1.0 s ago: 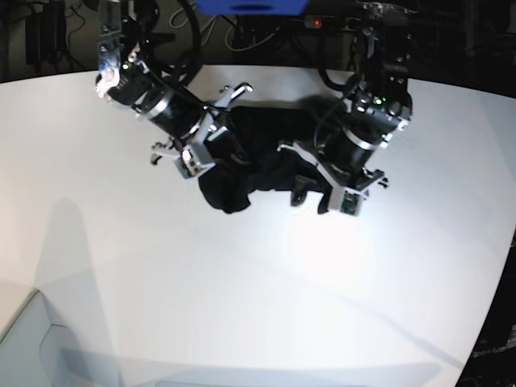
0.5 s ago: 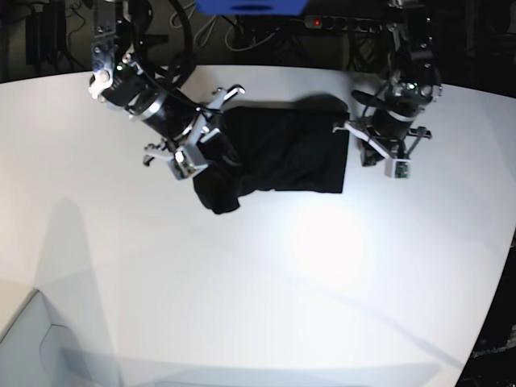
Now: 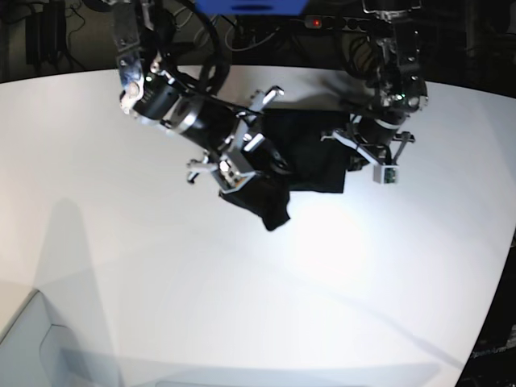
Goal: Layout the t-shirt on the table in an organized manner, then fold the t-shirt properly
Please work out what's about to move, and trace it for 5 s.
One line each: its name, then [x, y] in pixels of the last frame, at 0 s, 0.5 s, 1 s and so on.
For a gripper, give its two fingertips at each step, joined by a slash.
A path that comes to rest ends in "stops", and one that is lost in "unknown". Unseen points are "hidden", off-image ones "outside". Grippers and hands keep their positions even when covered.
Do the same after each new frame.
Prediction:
black t-shirt with sun print: [291, 160] [292, 157] [299, 155] [302, 152] [302, 152] [302, 152] [298, 152] [293, 149] [291, 152] [289, 152] [286, 152]
robot's left gripper: [348, 168]/[348, 168] [350, 168]/[350, 168] [354, 163]/[353, 163] [402, 160]/[402, 160] [410, 168]/[410, 168] [371, 179]/[371, 179] [353, 183]/[353, 183] [340, 190]/[340, 190] [343, 189]/[343, 190] [346, 189]/[346, 189] [362, 188]/[349, 190]
robot's right gripper: [287, 168]/[281, 173] [329, 152]/[324, 158] [351, 144]/[328, 174] [293, 168]/[264, 191] [289, 172]/[279, 180] [291, 171]/[282, 178] [286, 149]/[278, 156] [282, 132]/[274, 138] [278, 166]/[269, 174] [269, 180]/[261, 185] [256, 186]/[246, 193]

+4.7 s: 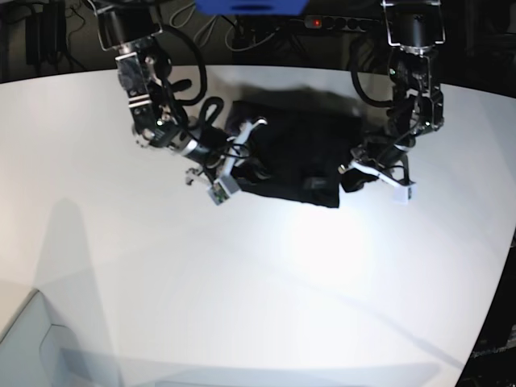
black t-shirt with sun print: [288, 152] [285, 152] [278, 152] [252, 157] [219, 167] [191, 168] [177, 167] [179, 169] [181, 169] stops
robot's left gripper: [347, 189]/[347, 189] [369, 190]/[336, 189] [338, 176]/[302, 174] [299, 184]/[268, 179] [251, 202]/[242, 194] [193, 203]/[189, 191] [183, 210]/[178, 191] [189, 276]/[176, 252] [352, 235]/[327, 225] [410, 131]/[386, 131] [391, 86]/[389, 87]
robot's right gripper: [269, 175]/[261, 181] [226, 174]/[212, 182] [186, 153]/[154, 166] [164, 150]/[130, 161] [101, 129]/[68, 133] [50, 105]/[20, 100] [51, 98]/[22, 92] [52, 98]/[23, 92] [100, 140]/[70, 139] [135, 122]/[106, 124] [63, 106]/[48, 103]

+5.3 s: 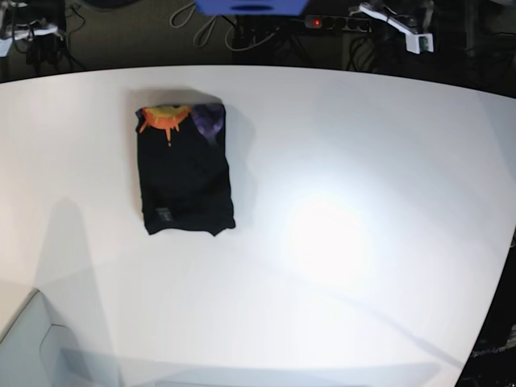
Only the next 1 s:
robot's left gripper: [375, 39]/[375, 39] [330, 4]/[329, 4] [321, 34]/[320, 34]
robot's right gripper: [35, 51]/[35, 50] [111, 12]/[111, 12] outside

